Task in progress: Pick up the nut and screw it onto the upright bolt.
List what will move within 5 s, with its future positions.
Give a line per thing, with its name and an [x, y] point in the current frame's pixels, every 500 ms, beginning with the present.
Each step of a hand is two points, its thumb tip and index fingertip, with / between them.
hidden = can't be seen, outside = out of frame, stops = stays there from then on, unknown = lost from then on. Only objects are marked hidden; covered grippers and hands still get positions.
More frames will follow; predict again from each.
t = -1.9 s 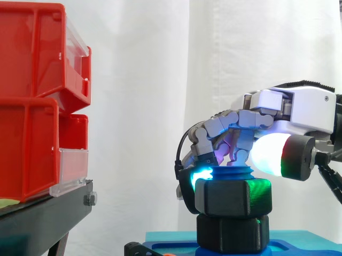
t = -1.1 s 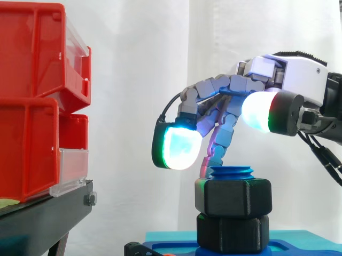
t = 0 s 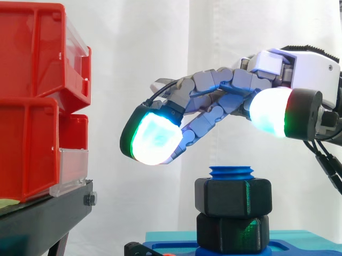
robot hand with glowing fingertips: [253, 109]/[148, 161] [258, 127]/[157, 179] [271, 156]/[168, 206] [271, 156]/[169, 206] [268, 155]/[176, 206] [259, 152]/[188, 202] [255, 136]/[190, 188] [254, 97]/[158, 148] [261, 94]/[156, 156] [267, 118]/[163, 178] [267, 124]/[169, 185]

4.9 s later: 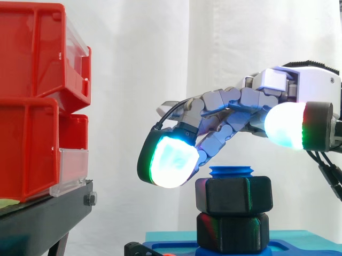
robot hand with glowing fingertips: [268, 123]/[166, 184] [266, 126]/[178, 188] [264, 131]/[188, 191] [260, 135]/[200, 196] [259, 131]/[208, 195] [259, 118]/[200, 186] [259, 106]/[193, 178] [270, 80]/[208, 153] [281, 71]/[222, 143] [299, 27]/[245, 100] [332, 34]/[282, 103]

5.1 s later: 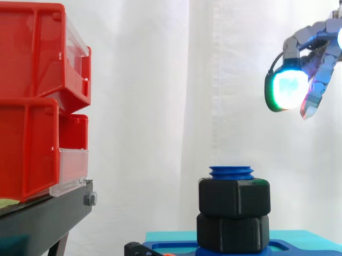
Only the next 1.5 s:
robot hand with glowing fingertips: [340, 39]/[290, 106] [336, 53]/[268, 124] [339, 62]/[273, 135] [341, 71]/[278, 147]

